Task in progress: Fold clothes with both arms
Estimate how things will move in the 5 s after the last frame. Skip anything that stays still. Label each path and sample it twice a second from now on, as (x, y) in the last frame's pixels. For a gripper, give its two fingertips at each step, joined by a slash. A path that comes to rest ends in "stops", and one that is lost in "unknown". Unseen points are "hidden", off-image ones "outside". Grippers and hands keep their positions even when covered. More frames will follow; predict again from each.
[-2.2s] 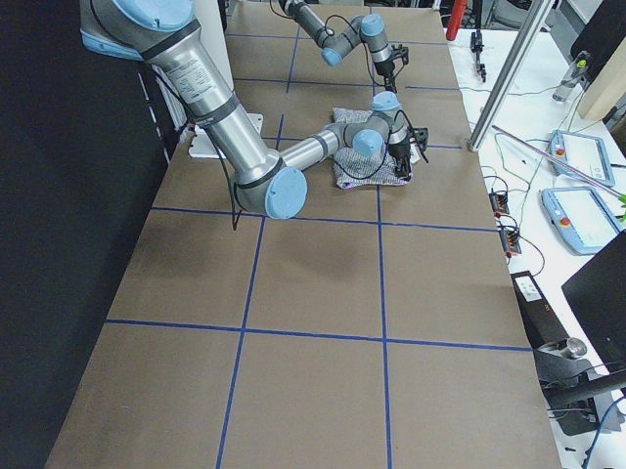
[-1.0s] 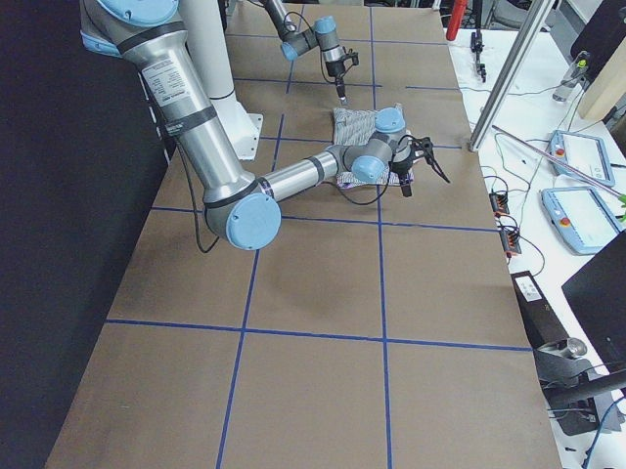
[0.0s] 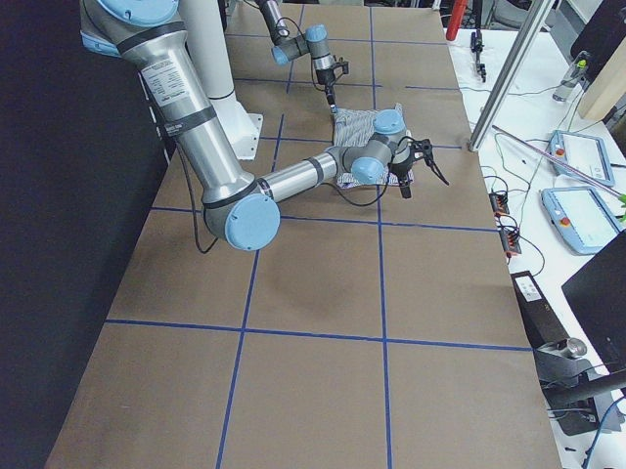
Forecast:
striped shirt: (371, 147) (373, 136) (376, 126) (384, 118) (398, 112) (403, 109) stops
robot's left gripper: (334, 112)/(334, 114) (337, 111)/(337, 111) (366, 92)/(366, 92) (407, 81)/(407, 81) (423, 72)/(423, 73) (418, 68)/(414, 77) (416, 65)/(410, 76) stops
robot's right gripper: (404, 176)/(408, 197) (405, 176)/(408, 197) (404, 176)/(407, 197) (404, 176)/(407, 197) (402, 169)/(404, 190) (403, 141)/(400, 159) (404, 122)/(398, 136) (404, 131)/(398, 142) (403, 135)/(398, 145) (406, 131)/(401, 142) (406, 132)/(402, 141)

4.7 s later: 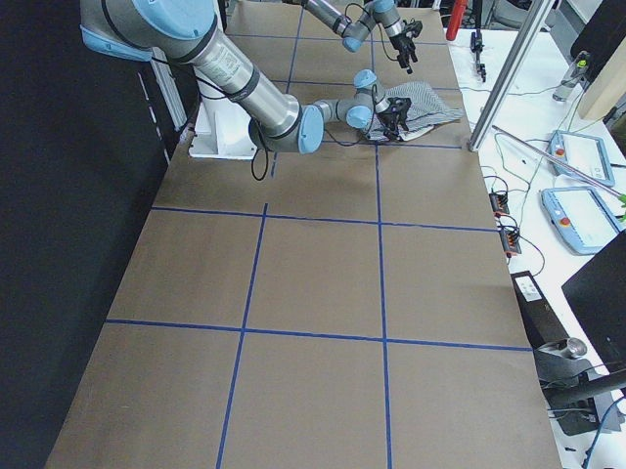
striped shirt: (403, 109) (404, 109) (400, 117) (389, 129) (377, 140) (372, 143) stops
robot's left gripper: (414, 65)/(409, 75) (413, 65)/(408, 76) (413, 65)/(408, 75) (413, 65)/(408, 76) (413, 66)/(408, 76) (413, 66)/(408, 76) (413, 66)/(408, 77) (413, 66)/(408, 77) (407, 68)/(401, 77) (401, 66)/(394, 74) (400, 66)/(394, 75)
robot's right gripper: (406, 131)/(401, 142) (405, 134)/(403, 137) (395, 135)/(395, 136) (376, 150)/(375, 151) (356, 161)/(356, 162) (352, 156)/(350, 165) (345, 137)/(346, 153) (340, 123)/(345, 135) (328, 134)/(340, 142) (322, 143)/(334, 147) (319, 150)/(329, 153)

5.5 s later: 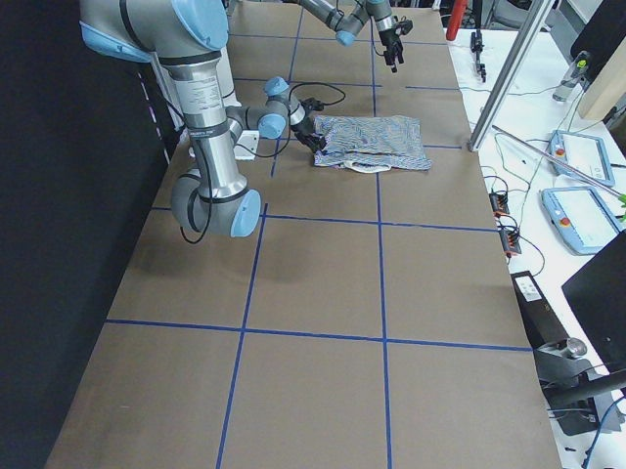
robot's right gripper: (316, 152)/(325, 154) (319, 156)/(325, 157) (327, 157)/(327, 157) (325, 168)/(325, 168) (316, 174)/(318, 175) (322, 152)/(329, 161) (350, 127)/(356, 143) (389, 128)/(393, 143) (397, 140)/(400, 151) (395, 147)/(399, 157) (393, 153)/(396, 160)

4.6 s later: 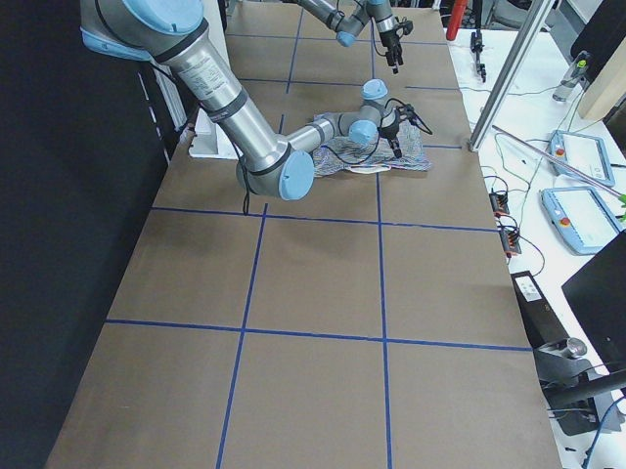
robot's left gripper: (400, 68)/(395, 75) (399, 68)/(395, 75) (399, 68)/(395, 76) (399, 68)/(395, 76) (399, 68)/(395, 76) (400, 68)/(395, 75) (397, 61)/(393, 67) (368, 53)/(365, 56) (338, 69)/(343, 67) (330, 88)/(337, 85) (321, 104)/(328, 103)
robot's right gripper: (395, 148)/(399, 157) (393, 153)/(396, 160) (394, 159)/(394, 159) (392, 169)/(392, 169) (391, 171)/(392, 172) (395, 160)/(402, 172) (384, 148)/(393, 166) (361, 153)/(365, 176) (346, 158)/(345, 184) (344, 154)/(342, 180) (345, 152)/(343, 178)

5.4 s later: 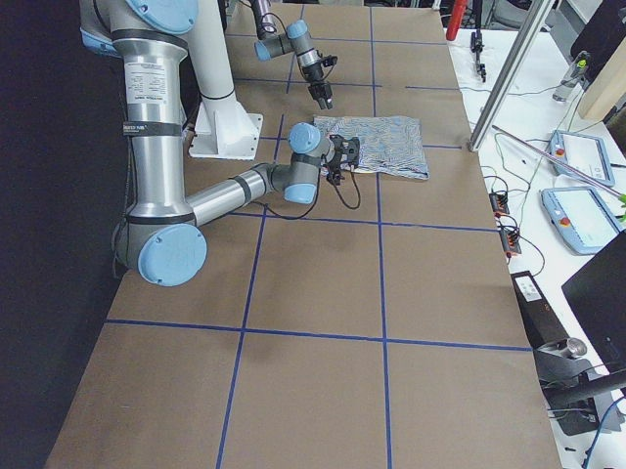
robot's left gripper: (324, 111)/(330, 111) (318, 115)/(325, 115) (314, 117)/(320, 118) (312, 119)/(318, 119) (312, 119)/(317, 120) (312, 120)/(317, 120) (313, 121)/(316, 122) (315, 121)/(316, 121) stops
robot's right gripper: (344, 152)/(343, 178) (344, 152)/(342, 178) (343, 152)/(341, 178) (343, 152)/(341, 178) (343, 152)/(341, 178) (342, 152)/(341, 178) (342, 153)/(341, 178) (342, 153)/(341, 178) (341, 141)/(336, 164) (333, 127)/(324, 144) (334, 133)/(322, 147)

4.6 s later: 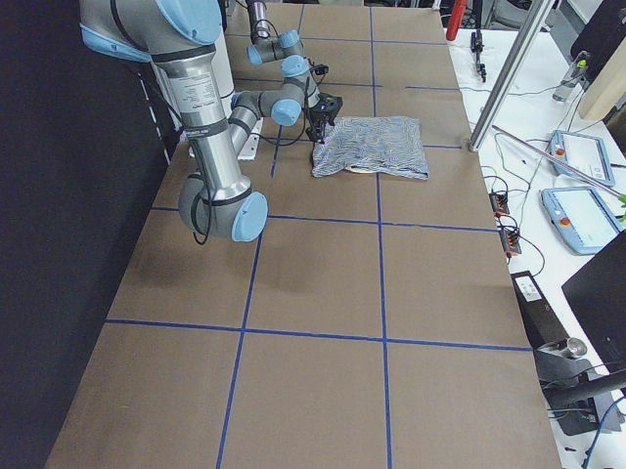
robot's right gripper: (333, 127)/(323, 144) (334, 134)/(323, 148) (334, 147)/(323, 157) (333, 154)/(322, 163) (331, 157)/(320, 165) (328, 158)/(318, 166) (326, 159)/(317, 166) (324, 160)/(316, 167) (323, 160)/(315, 167) (321, 163)/(318, 166) (321, 162)/(320, 162)

